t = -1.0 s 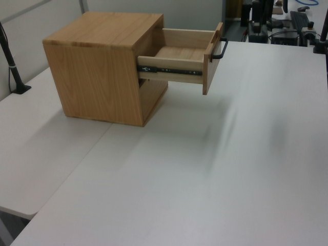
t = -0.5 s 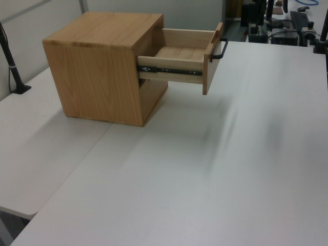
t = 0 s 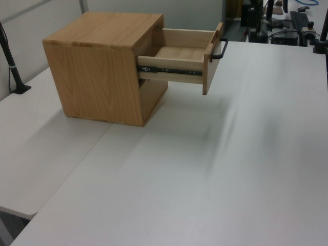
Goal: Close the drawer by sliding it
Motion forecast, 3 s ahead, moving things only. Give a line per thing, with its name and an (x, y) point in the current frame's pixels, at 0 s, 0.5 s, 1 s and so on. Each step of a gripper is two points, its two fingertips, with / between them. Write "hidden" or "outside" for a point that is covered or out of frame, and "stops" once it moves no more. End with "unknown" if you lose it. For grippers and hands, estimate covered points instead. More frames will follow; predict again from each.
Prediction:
wooden drawer with black handle: (181, 56) (181, 56) (166, 55) (142, 53) (129, 52) (121, 51) (120, 51)
robot gripper: (253, 31)/(253, 27) (236, 53)/(236, 49) (210, 54)/(212, 49) (183, 54)/(185, 50) (165, 55)/(168, 50) (157, 54)/(160, 50) (160, 53)/(163, 49)

